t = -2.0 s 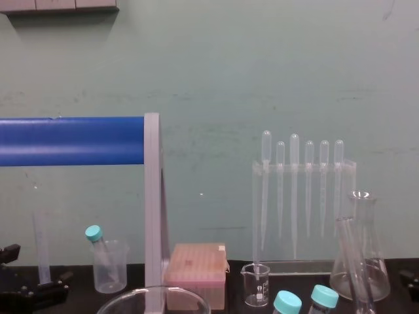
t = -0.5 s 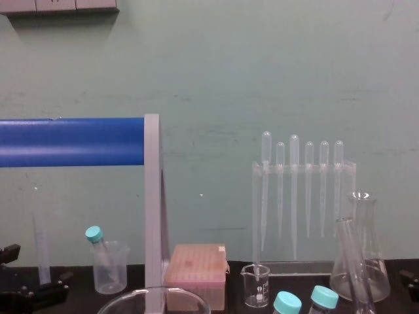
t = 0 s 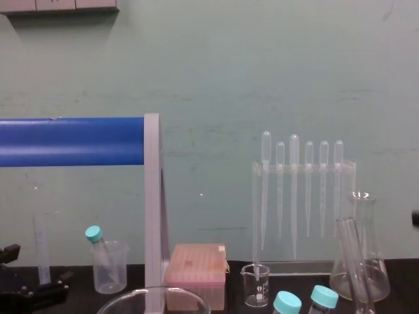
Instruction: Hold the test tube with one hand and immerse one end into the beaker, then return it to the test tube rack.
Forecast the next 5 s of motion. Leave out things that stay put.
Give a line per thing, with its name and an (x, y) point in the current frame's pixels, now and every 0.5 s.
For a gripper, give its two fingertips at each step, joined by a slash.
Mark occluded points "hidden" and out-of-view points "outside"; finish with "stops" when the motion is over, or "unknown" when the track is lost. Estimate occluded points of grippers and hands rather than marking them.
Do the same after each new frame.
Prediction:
glass test tube: (361, 294) (361, 294) (361, 294) (361, 294) (361, 294) (361, 294) (361, 294) (362, 293) (364, 292) (366, 272) (356, 226)
right gripper: (413, 218)/(418, 206) (385, 115)/(418, 120) (344, 181)/(374, 174) (327, 231)/(357, 217) (318, 249)/(348, 232) (315, 253)/(345, 236) (316, 252)/(345, 237) (323, 248)/(338, 240) (326, 246)/(336, 240) (330, 220)/(340, 216) (326, 168)/(336, 165)

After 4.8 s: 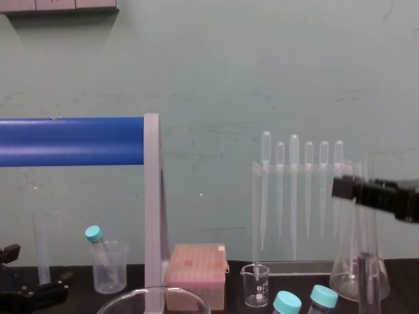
glass test tube: (367, 243) (339, 200) (320, 183) (315, 199) (315, 197) (316, 197) (316, 197) (304, 192) (247, 169) (190, 146) (158, 175)
right gripper: (334, 187)/(344, 184) (313, 140)/(324, 137) (297, 121)/(307, 117) (289, 140)/(299, 135) (290, 138)/(299, 134) (290, 138)/(300, 133) (290, 138)/(300, 133) (278, 131)/(288, 127) (221, 96)/(231, 95) (163, 61)/(173, 63) (126, 92)/(136, 90)

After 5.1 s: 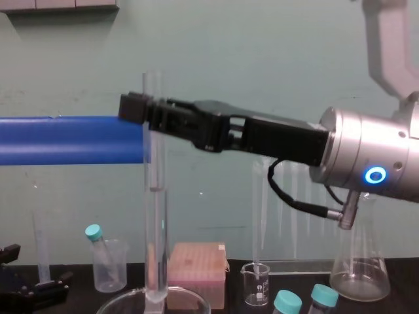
glass test tube: (155, 188) (154, 232) (158, 274) (158, 277) (157, 280) stops
right gripper: (121, 107)/(131, 104) (115, 159)/(124, 154) (118, 207)/(126, 200) (118, 211)/(126, 204) (118, 215)/(125, 208) (118, 219)/(125, 212) stops

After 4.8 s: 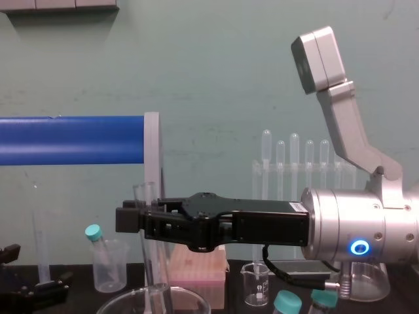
glass test tube: (157, 283) (157, 283) (157, 283) (157, 283) (157, 283) (157, 283) (157, 283) (156, 279) (153, 272) (151, 266) (211, 159)
right gripper: (118, 219)/(125, 212) (118, 219)/(125, 212) (118, 219)/(125, 212) (118, 219)/(125, 212) (118, 219)/(125, 212) (118, 219)/(125, 212) (118, 219)/(125, 212) (117, 214)/(124, 207) (115, 205)/(122, 199) (113, 197)/(120, 190) (182, 84)/(191, 84)

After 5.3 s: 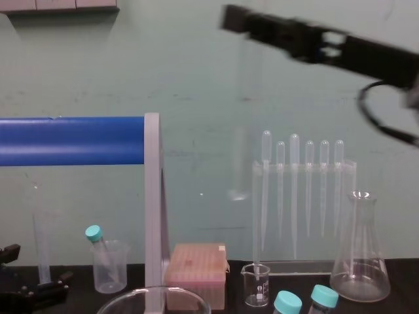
glass test tube: (247, 96) (367, 137) (400, 188) (387, 235) (380, 245) (367, 271) (363, 293) stops
right gripper: (223, 17)/(233, 20) (338, 58)/(348, 58) (367, 114)/(377, 112) (351, 169)/(359, 165) (345, 184)/(352, 179) (329, 221)/(336, 214) (325, 248)/(331, 239) (324, 250)/(331, 239) (322, 253)/(331, 239) (319, 258)/(335, 235) (330, 250)/(352, 226)

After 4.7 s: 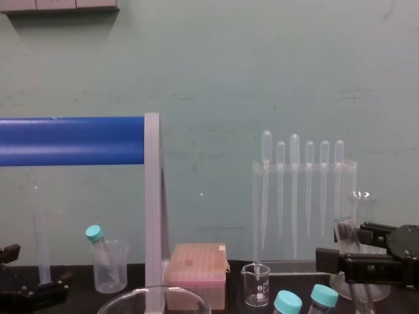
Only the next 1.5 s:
right gripper: (318, 260)/(336, 233) (338, 244)/(363, 221) (358, 227)/(389, 209) (370, 218)/(405, 201)

